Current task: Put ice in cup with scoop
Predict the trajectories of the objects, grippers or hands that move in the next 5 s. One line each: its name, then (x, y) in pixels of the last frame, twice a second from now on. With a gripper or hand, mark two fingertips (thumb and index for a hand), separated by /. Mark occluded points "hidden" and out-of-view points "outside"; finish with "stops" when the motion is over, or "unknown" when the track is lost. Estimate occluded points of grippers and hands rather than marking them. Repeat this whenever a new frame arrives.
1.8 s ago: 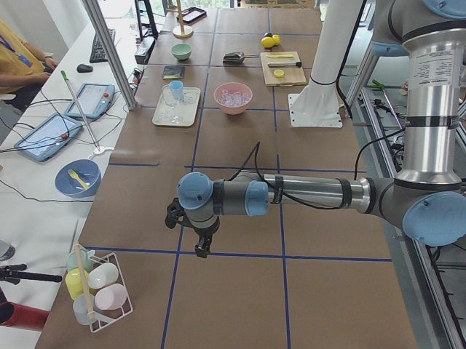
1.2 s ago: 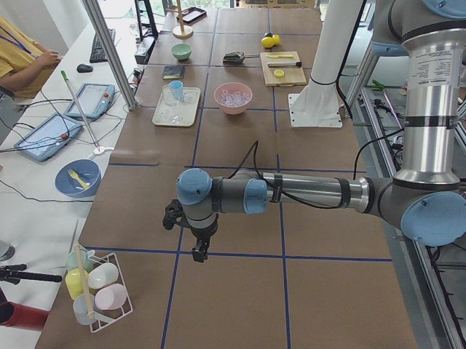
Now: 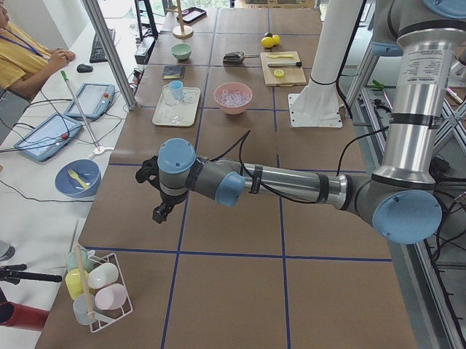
hand (person's right) on the left: (64, 54)/(68, 58) (60, 61)/(64, 65) (55, 67)/(59, 71) (53, 73)/(57, 76) (52, 75)/(56, 79) (52, 75)/(56, 79) (54, 73)/(58, 76) (56, 70)/(60, 74) stops
hand (person's left) on the right: (69, 55)/(75, 57) (74, 42)/(80, 42) (78, 30)/(84, 28) (85, 26)/(90, 24) (89, 23)/(94, 21) stops
robot's left gripper: (163, 218)/(181, 198) (161, 200)/(181, 184) (177, 163)/(199, 156) (200, 133)/(219, 131) (217, 122)/(235, 121) (221, 122)/(238, 122) (225, 120)/(242, 119) (227, 117)/(243, 116) stops
robot's right gripper: (235, 3)/outside (231, 6)/outside (231, 7)/(228, 1) (231, 6)/(228, 1) (231, 8)/(228, 2) (230, 7)/(228, 1) (230, 8)/(228, 2) (230, 11)/(228, 5) (231, 14)/(228, 8) (236, 23)/(234, 17) (245, 39)/(244, 33)

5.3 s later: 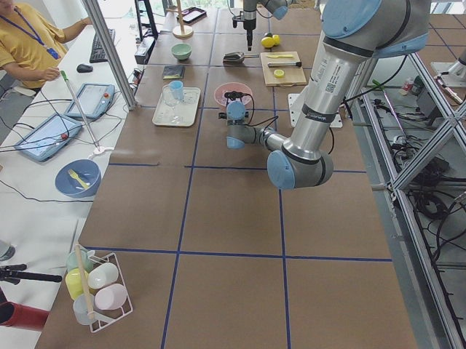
metal ice scoop: (237, 57) (237, 57) (237, 57) (237, 57) (235, 56) (235, 56) (234, 56) (234, 57) (237, 60) (240, 64) (243, 69)
hand (person's right) on the left: (56, 69)/(60, 73) (49, 78)/(51, 83) (42, 87)/(42, 92) (37, 93)/(36, 100) stops
robot's right gripper: (251, 49)/(250, 42) (255, 58)/(255, 50) (256, 60)/(256, 56) (256, 59)/(256, 57) (255, 58)/(255, 56) (251, 54)/(251, 52) (250, 54)/(249, 53) (249, 50)/(246, 49) (250, 44)/(247, 42) (252, 41)/(249, 40) (257, 46)/(253, 45)

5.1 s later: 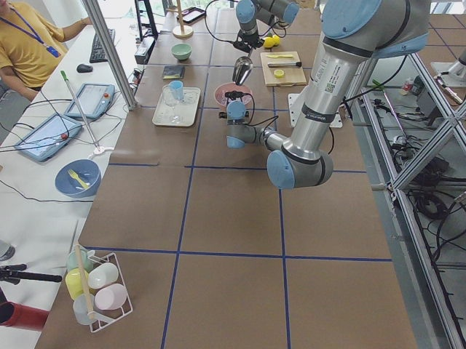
metal ice scoop: (243, 69) (243, 73) (243, 76) (242, 80) (242, 83) (242, 86) stops
robot's right gripper: (257, 46)/(253, 45) (259, 51)/(256, 49) (258, 54)/(255, 52) (258, 57)/(255, 55) (257, 62)/(254, 61) (256, 68)/(253, 66) (254, 73)/(251, 71) (254, 73)/(251, 71) (252, 76)/(249, 74) stops

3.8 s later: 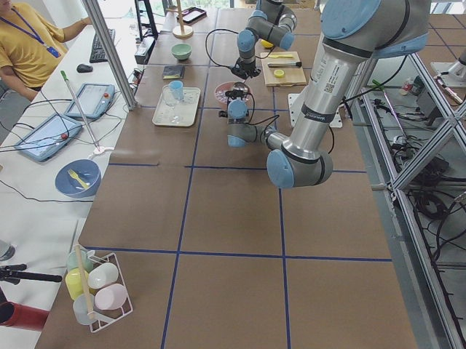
metal ice scoop: (240, 88) (239, 88) (239, 87) (239, 86) (239, 84) (239, 83) (237, 80) (235, 78) (233, 75) (224, 69) (208, 60)
robot's right gripper: (253, 75)/(250, 74) (252, 76)/(249, 74) (251, 77)/(248, 76) (251, 78)/(248, 76) (252, 74)/(249, 73) (253, 71)/(250, 69) (254, 67)/(251, 65) (254, 65)/(251, 63) (251, 65)/(249, 64) (244, 61)/(241, 59) (230, 54)/(228, 52)

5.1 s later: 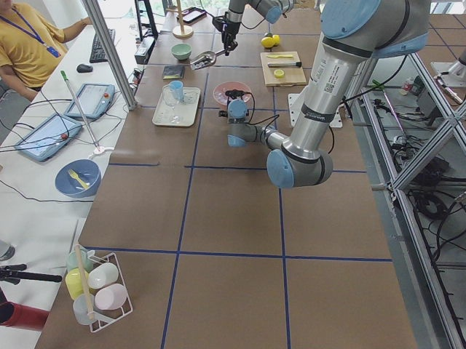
metal ice scoop: (206, 59) (199, 62) (193, 65) (191, 65) (190, 64) (189, 64) (189, 63) (190, 61) (195, 56) (206, 46) (217, 37)
hand (person's right) on the left: (37, 93)/(36, 100) (37, 93)/(36, 100) (37, 93)/(36, 100) (37, 93)/(36, 100) (37, 93)/(36, 100) (37, 93)/(36, 100) (33, 82)/(33, 87) (17, 35)/(20, 35) (8, 5)/(12, 1) (11, 6)/(13, 1) (15, 6)/(14, 1)
robot's right gripper: (227, 54)/(226, 52) (213, 53)/(212, 51) (212, 57)/(210, 55) (212, 54)/(210, 52) (209, 52)/(208, 49) (209, 51)/(207, 48) (209, 50)/(207, 48) (209, 50)/(207, 48) (214, 40)/(213, 38) (229, 28)/(229, 26) (239, 29)/(239, 27)

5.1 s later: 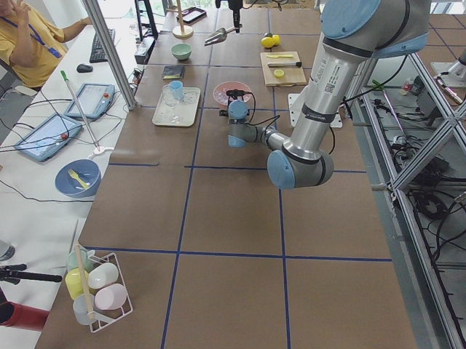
metal ice scoop: (218, 36) (224, 44) (230, 52) (234, 58) stops
hand (person's right) on the left: (15, 7)/(15, 1) (23, 37)/(23, 36) (31, 68)/(32, 70) (37, 91)/(38, 96) (37, 93)/(38, 97) (36, 95)/(39, 99) (36, 96)/(39, 99) (36, 95)/(40, 99) (34, 96)/(39, 99) (43, 84)/(47, 88) (53, 69)/(57, 73)
hand (person's left) on the right: (89, 23)/(94, 20) (89, 23)/(94, 20) (89, 23)/(94, 20) (89, 23)/(94, 20) (89, 23)/(94, 20) (89, 23)/(94, 20) (89, 23)/(94, 20) (89, 23)/(94, 20) (89, 23)/(94, 20) (78, 32)/(82, 32) (63, 43)/(66, 47)
robot's left gripper: (224, 113)/(241, 114) (224, 113)/(241, 114) (225, 113)/(241, 114) (225, 114)/(241, 114) (225, 114)/(241, 114) (225, 114)/(242, 114) (225, 113)/(242, 113) (226, 114)/(242, 114) (217, 120)/(234, 119) (198, 134)/(216, 132) (174, 152)/(192, 143)
robot's right gripper: (239, 31)/(239, 29) (244, 44)/(244, 42) (250, 53)/(250, 51) (252, 59)/(253, 57) (253, 59)/(253, 57) (253, 61)/(254, 56) (249, 55)/(250, 47) (242, 29)/(239, 22) (249, 4)/outside (255, 1)/outside (255, 0)/outside

